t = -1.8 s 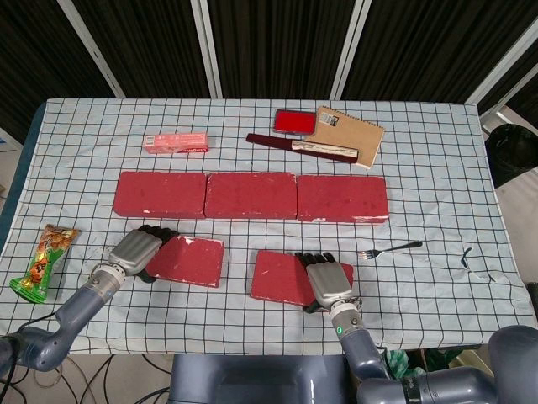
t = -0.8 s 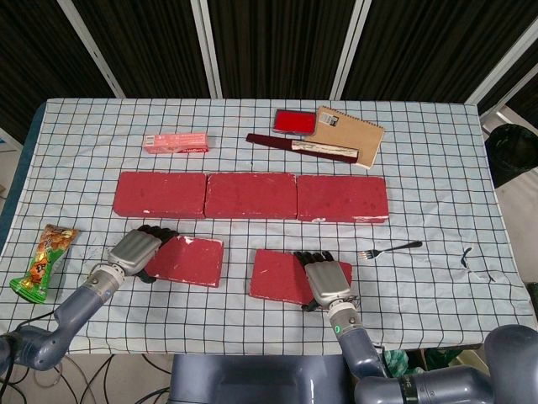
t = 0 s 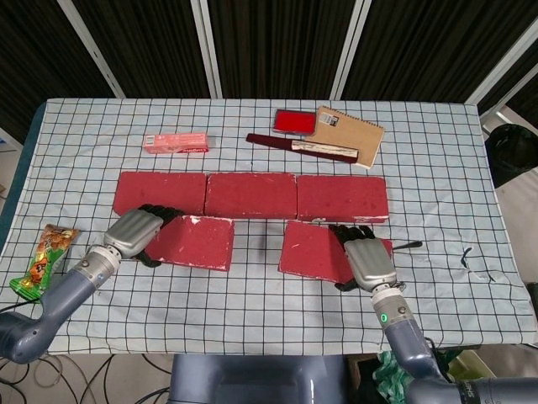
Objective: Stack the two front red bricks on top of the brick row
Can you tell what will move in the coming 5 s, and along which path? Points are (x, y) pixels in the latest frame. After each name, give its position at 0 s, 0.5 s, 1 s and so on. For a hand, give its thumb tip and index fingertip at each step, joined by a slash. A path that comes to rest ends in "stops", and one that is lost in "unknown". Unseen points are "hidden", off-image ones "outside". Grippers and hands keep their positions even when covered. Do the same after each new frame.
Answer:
red brick with chipped top edge: (182, 241) (187, 194) (192, 175) (194, 181) (195, 183) (195, 183) (196, 184) stops
red brick: (335, 253) (361, 211) (344, 185) (308, 189) (299, 183) (298, 183) (296, 184) stops
left robot hand: (159, 264)/(183, 214) (166, 219)/(187, 167) (176, 199)/(193, 150) (177, 204)/(196, 156) (177, 205)/(196, 157) (178, 205)/(197, 158) (180, 206)/(199, 160) stops
right robot hand: (335, 285)/(329, 226) (362, 242)/(358, 183) (347, 212)/(335, 158) (314, 212)/(295, 162) (305, 208)/(288, 157) (304, 207)/(286, 157) (302, 207)/(285, 158) (302, 209)/(285, 160) stops

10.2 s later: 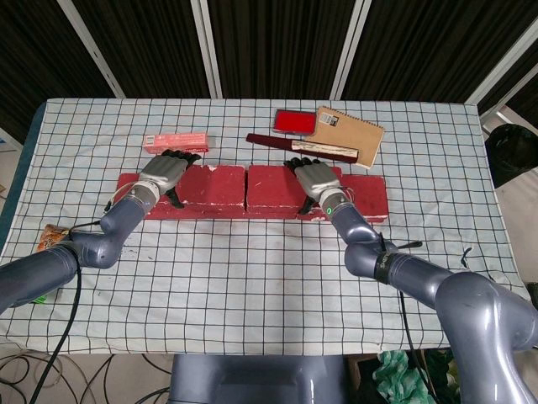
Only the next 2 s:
left robot hand: (183, 207)/(201, 157) (183, 206)/(201, 155) (182, 206)/(199, 151) (152, 225)/(166, 164) (78, 287)/(82, 221)
right robot hand: (298, 213)/(283, 162) (298, 211)/(283, 159) (313, 205)/(300, 148) (379, 211)/(378, 145) (442, 292)/(457, 226)

